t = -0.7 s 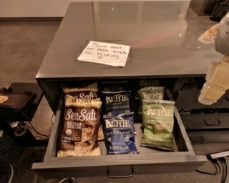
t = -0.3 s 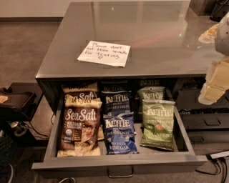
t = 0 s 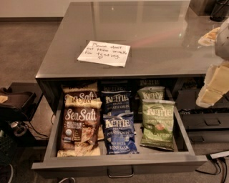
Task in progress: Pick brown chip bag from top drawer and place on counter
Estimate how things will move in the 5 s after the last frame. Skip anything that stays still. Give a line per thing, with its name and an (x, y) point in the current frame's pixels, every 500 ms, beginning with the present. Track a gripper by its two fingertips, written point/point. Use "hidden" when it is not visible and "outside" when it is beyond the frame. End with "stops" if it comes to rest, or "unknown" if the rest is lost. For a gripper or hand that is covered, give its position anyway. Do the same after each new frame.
robot gripper: (202, 104)/(200, 42) (176, 111)/(178, 52) (156, 117)/(161, 62) (139, 123)/(147, 72) (122, 128)/(132, 82) (110, 129)/(121, 82) (98, 130)/(109, 83) (89, 130)/(99, 85) (85, 131)/(93, 87) (81, 131)/(87, 90) (79, 125)/(85, 97)

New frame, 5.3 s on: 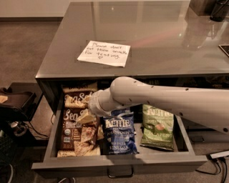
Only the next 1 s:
brown chip bag: (80, 127) (82, 125) (86, 119)
robot gripper: (78, 121)/(84, 101) (81, 112)/(84, 101) (86, 107)/(89, 98)

